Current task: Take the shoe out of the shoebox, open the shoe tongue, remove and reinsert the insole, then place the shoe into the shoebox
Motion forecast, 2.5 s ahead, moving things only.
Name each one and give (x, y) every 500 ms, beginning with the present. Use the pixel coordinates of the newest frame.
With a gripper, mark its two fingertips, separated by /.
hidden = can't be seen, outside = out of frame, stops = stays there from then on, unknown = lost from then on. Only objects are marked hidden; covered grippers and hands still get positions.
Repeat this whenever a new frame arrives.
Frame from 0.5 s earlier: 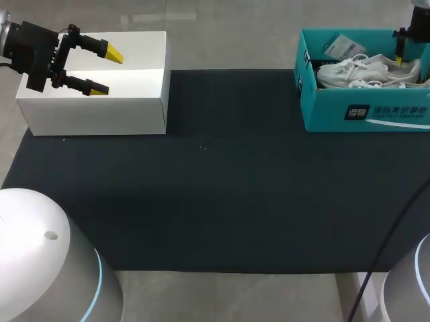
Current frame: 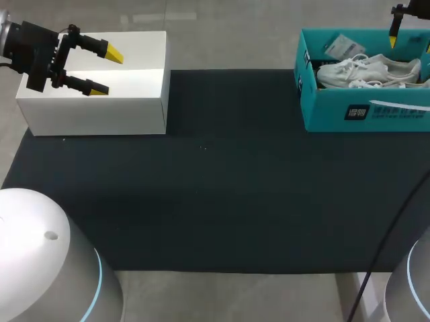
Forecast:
robot's left gripper: (122, 63)/(110, 91) (122, 63)/(110, 91) (130, 45)/(118, 78) (137, 25)/(126, 63) (134, 22)/(132, 60) (122, 22)/(133, 51)
robot's right gripper: (393, 48)/(424, 52) (385, 44)/(417, 43) (384, 54)/(418, 51) (388, 54)/(424, 50) (383, 59)/(419, 57) (389, 82)/(423, 81)

